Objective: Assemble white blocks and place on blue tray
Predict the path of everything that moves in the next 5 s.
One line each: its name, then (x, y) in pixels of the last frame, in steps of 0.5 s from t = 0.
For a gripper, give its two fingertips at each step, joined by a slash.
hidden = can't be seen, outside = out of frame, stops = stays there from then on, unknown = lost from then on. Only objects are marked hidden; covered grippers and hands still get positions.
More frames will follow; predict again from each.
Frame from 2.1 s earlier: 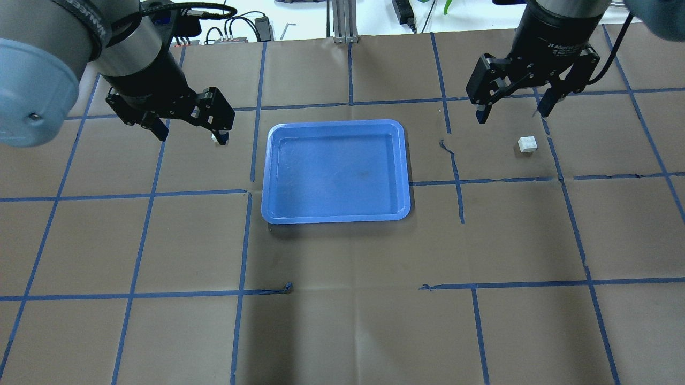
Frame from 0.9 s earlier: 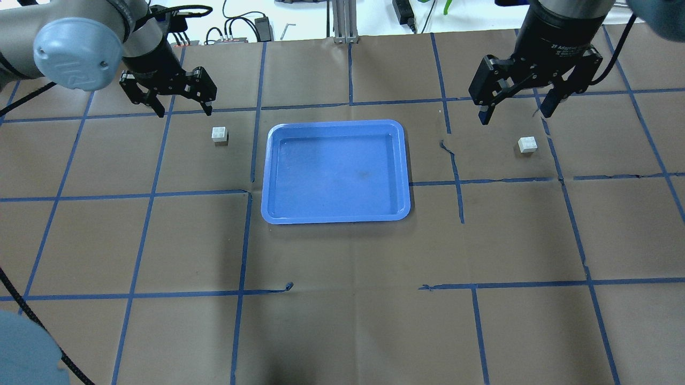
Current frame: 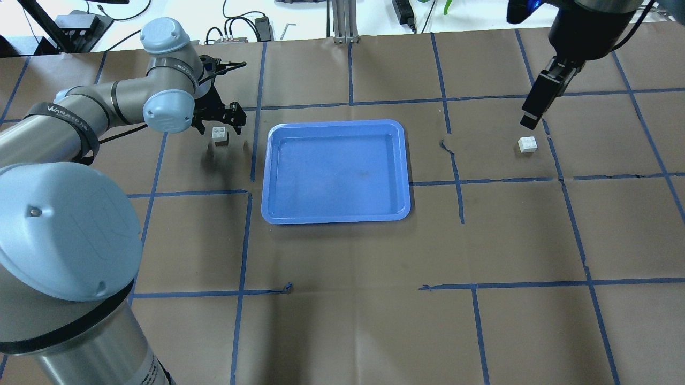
small white block: (219, 135) (220, 135) (227, 131) (243, 133) (291, 153) hidden (320, 175) stops
small white block: (527, 144) (527, 144) (527, 144) (527, 144) (527, 144) (527, 144) (527, 144) (534, 132) (517, 129) (471, 133) (417, 138)
robot's left gripper: (204, 130)/(237, 130) (211, 133)/(235, 133) (209, 126)/(222, 128) (240, 126)/(251, 134) (297, 150)/(301, 162) (317, 164)/(317, 177) (320, 168)/(321, 181) (318, 161)/(319, 190) (308, 145)/(309, 181) (279, 134)/(280, 174) (248, 139)/(258, 181)
robot's right gripper: (528, 125)/(554, 95) (592, 117)/(585, 81) (579, 118)/(567, 83) (550, 139)/(538, 107) (540, 154)/(527, 124) (535, 159)/(524, 133) (530, 150)/(525, 138) (535, 139)/(531, 127) (524, 134)/(520, 121) (473, 140)/(469, 127) (412, 145)/(410, 132)

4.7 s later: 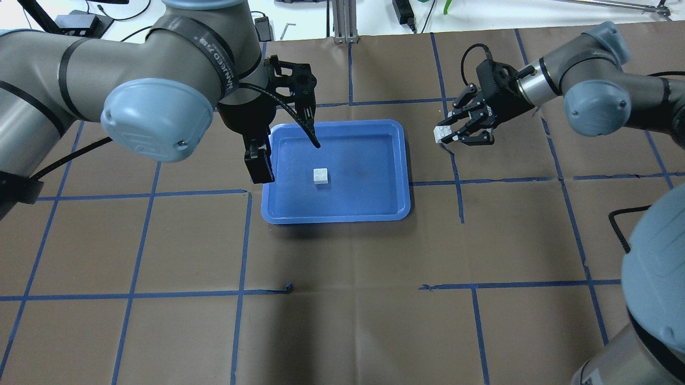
small white block: (442, 134) (392, 142) (352, 152) (343, 166) (341, 172) (335, 175) stops
robot's left gripper: (264, 136)/(268, 178) (230, 138)/(251, 178) (167, 126)/(214, 147) (153, 127)/(210, 130) stops
robot's right gripper: (443, 141)/(440, 128) (386, 150)/(385, 137) (346, 158)/(348, 146) (341, 174)/(342, 161) (339, 180)/(340, 168) (334, 184)/(335, 171) stops

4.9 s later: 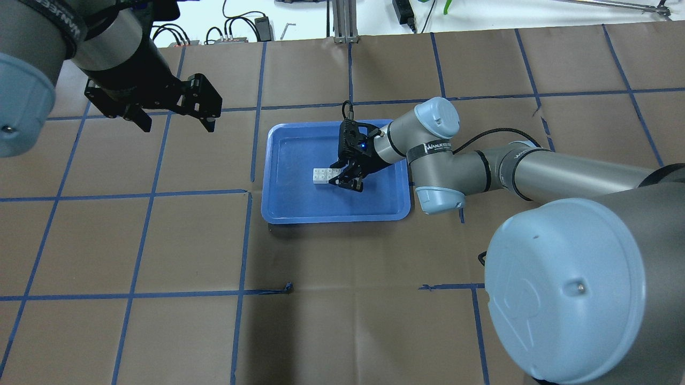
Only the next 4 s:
robot's right gripper: (332, 181)/(333, 169) (331, 181)/(332, 169) (331, 182)/(333, 166) (332, 182)/(335, 157) (348, 167)/(359, 138) (389, 157)/(409, 132) (444, 153)/(482, 140) (476, 130)/(532, 129) (474, 123)/(534, 124)

